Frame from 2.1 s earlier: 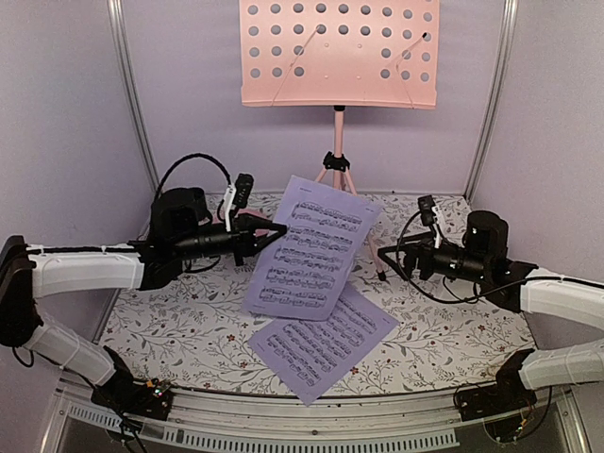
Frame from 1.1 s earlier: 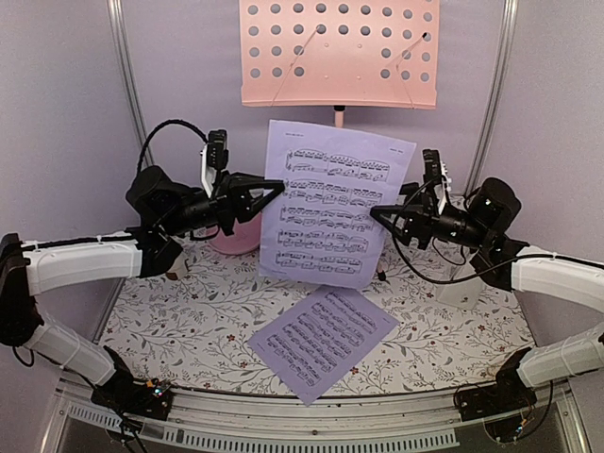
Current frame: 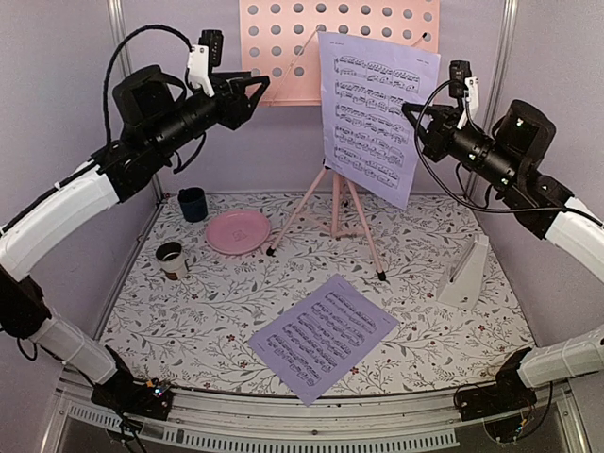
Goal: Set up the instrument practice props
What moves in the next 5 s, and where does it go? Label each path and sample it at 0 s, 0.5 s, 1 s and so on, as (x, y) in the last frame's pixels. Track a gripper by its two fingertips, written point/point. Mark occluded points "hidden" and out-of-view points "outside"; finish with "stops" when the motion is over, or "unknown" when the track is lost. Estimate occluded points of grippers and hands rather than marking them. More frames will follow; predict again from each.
lavender sheet music page: (375, 116) (385, 93) (390, 77) (391, 71) (389, 70) (392, 41) (372, 41) (343, 34) (328, 39) (316, 37) (308, 39)
robot's left gripper: (251, 77)/(269, 81) (280, 40)/(300, 47) (300, 52)/(310, 57) (303, 59)/(304, 60) (299, 61)/(299, 61) (300, 57)/(301, 57) (303, 56)/(303, 56) (308, 57)/(308, 58) (309, 58)/(310, 58) stops
robot's right gripper: (404, 106)/(404, 106) (432, 71)/(432, 71) (424, 70)/(424, 70) (428, 62)/(428, 62) (430, 59)/(430, 59) (439, 25)/(439, 25) (415, 23)/(415, 23) (385, 8)/(385, 8) (359, 20)/(359, 20) (357, 9)/(357, 9) (343, 20)/(343, 20)

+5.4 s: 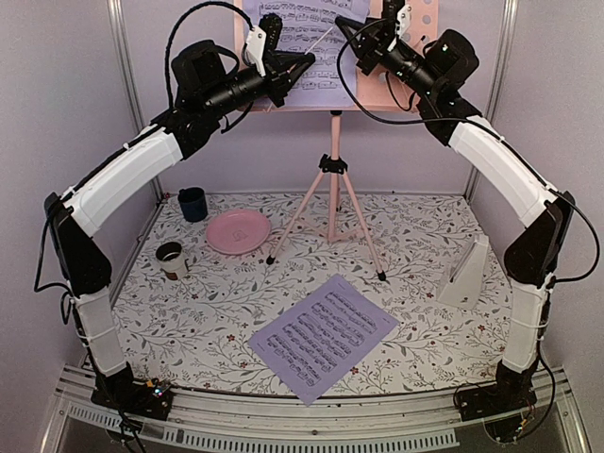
robot's left gripper: (313, 58)/(313, 58) (312, 57)/(314, 59) (303, 51)/(315, 62) (286, 34)/(308, 51) (245, 43)/(272, 55) (221, 60)/(249, 65) (242, 62)/(260, 65) (242, 62)/(254, 64) (243, 65)/(250, 67) (226, 71)/(250, 75) (194, 121)/(218, 123)
robot's right gripper: (337, 20)/(339, 18) (330, 24)/(349, 10) (329, 27)/(355, 11) (336, 27)/(365, 11) (345, 37)/(373, 21) (379, 42)/(407, 32) (386, 56)/(415, 49) (396, 57)/(425, 53) (402, 56)/(431, 53) (406, 55)/(434, 52) (423, 86)/(449, 83)

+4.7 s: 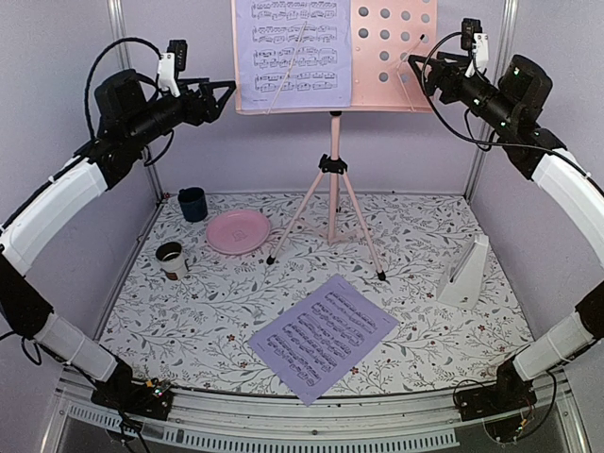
lavender sheet music page: (323, 338) (323, 338) (323, 338) (323, 338) (323, 338) (323, 338) (323, 339) (323, 340) (316, 339) (313, 328) (309, 320)
robot's left gripper: (208, 82)/(233, 85) (207, 170)/(229, 174) (275, 250)/(287, 256) (315, 270)/(326, 273) (320, 271)/(333, 274) (327, 274)/(339, 276) (334, 279)/(343, 281) (339, 282)/(342, 282) (332, 279)/(332, 279) (328, 255)/(328, 255) (320, 249)/(323, 259)
robot's right gripper: (411, 58)/(439, 56) (424, 124)/(447, 122) (378, 235)/(392, 234) (373, 271)/(385, 270) (370, 286)/(380, 286) (369, 297)/(377, 297) (366, 296)/(372, 296) (365, 296)/(371, 296) (361, 288)/(373, 284) (356, 289)/(360, 281) (350, 279)/(350, 279)

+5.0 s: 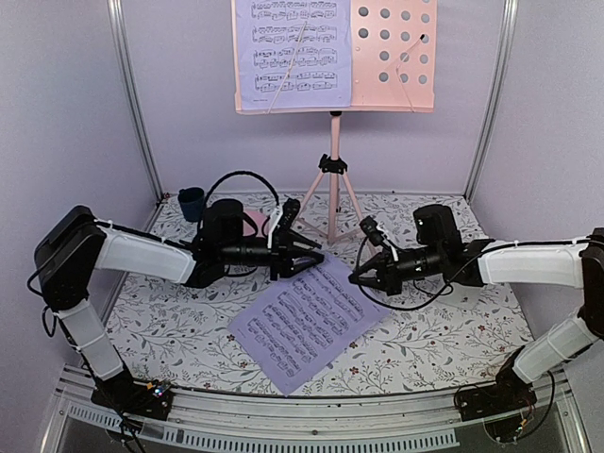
lavender sheet music page: (293, 42) (293, 42) (293, 42) (293, 42) (293, 42) (292, 42) (292, 42) (291, 42) (288, 42) (280, 42) (271, 42)
lavender sheet music page: (309, 320) (313, 313) (312, 308) (309, 302) (307, 300) (306, 297) (306, 296) (306, 290) (306, 280) (305, 275) (305, 266)
pink music stand: (335, 134) (335, 134) (335, 134) (335, 134) (335, 134) (333, 133) (333, 133) (333, 133) (330, 133) (324, 133) (317, 135)
robot's left gripper: (320, 249)/(323, 259) (302, 257)/(306, 272) (305, 262)/(306, 267) (294, 264)/(294, 264) (289, 262)/(289, 262) (288, 261)/(288, 261) (288, 261)/(288, 261) (284, 256)/(284, 256) (283, 253)/(283, 253) (283, 251)/(283, 251) (279, 242)/(279, 242)
robot's right gripper: (350, 279)/(350, 279) (350, 279)/(350, 279) (353, 276)/(353, 275) (352, 224)/(358, 208) (341, 157)/(356, 150) (337, 151)/(351, 145) (330, 151)/(343, 146) (326, 148)/(333, 145) (323, 149)/(327, 147) (316, 149)/(321, 147) (308, 152)/(313, 150)

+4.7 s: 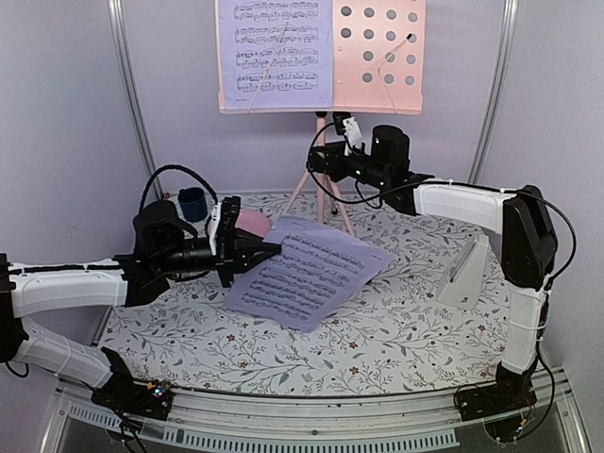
lavender sheet music page: (276, 42) (268, 43) (266, 44) (259, 47) (247, 51) (243, 54) (243, 54) (243, 54) hidden (243, 54) (243, 54)
lavender sheet music page: (305, 273) (305, 261) (306, 251) (307, 245) (309, 239) (310, 228) (307, 194) (279, 119) (239, 78) (234, 52) (243, 44)
pink music stand: (321, 133) (314, 137) (312, 141) (307, 146) (300, 148) stops
robot's left gripper: (280, 248)/(280, 248) (276, 233)/(276, 233) (272, 225)/(272, 225) (269, 219)/(269, 219) (268, 211)/(268, 211) (266, 200)/(266, 200) (261, 177)/(261, 177) (225, 78)/(225, 78) (183, 55)/(183, 55) (168, 29)/(168, 29) (179, 16)/(179, 16)
robot's right gripper: (311, 151)/(316, 149) (305, 154)/(310, 152) (299, 159)/(305, 157) (294, 164)/(300, 162) (284, 172)/(296, 167) (288, 182)/(308, 174) (314, 213)/(333, 204) (358, 185)/(373, 178) (386, 106)/(403, 112) (381, 51)/(399, 63) (371, 59)/(390, 71)

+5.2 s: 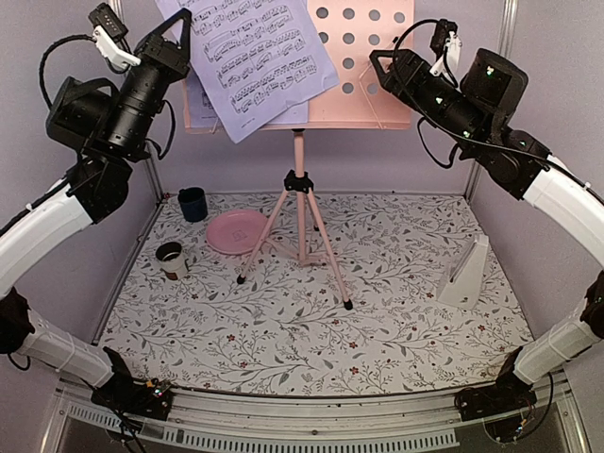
lavender sheet music page: (248, 42) (258, 41) (268, 40) (276, 36) (297, 40) (331, 50) (348, 53) stops
robot's left gripper: (188, 13)/(188, 13) (198, 10)/(198, 10) (208, 9)/(208, 9) (214, 7)/(214, 7) (236, 3)/(236, 3) (284, 1)/(284, 1) (308, 4)/(308, 4) (314, 5)/(314, 5) (314, 5)/(314, 5) (317, 7)/(317, 7) (317, 8)/(326, 12)
robot's right gripper: (370, 55)/(387, 68) (361, 65)/(368, 72) (362, 67)/(363, 68) (363, 71)/(363, 71) (355, 70)/(356, 70) (347, 74)/(347, 74) (344, 77)/(344, 77) (344, 76)/(345, 76) (333, 89)/(348, 86) (351, 87)/(375, 79) (389, 87)/(410, 85)

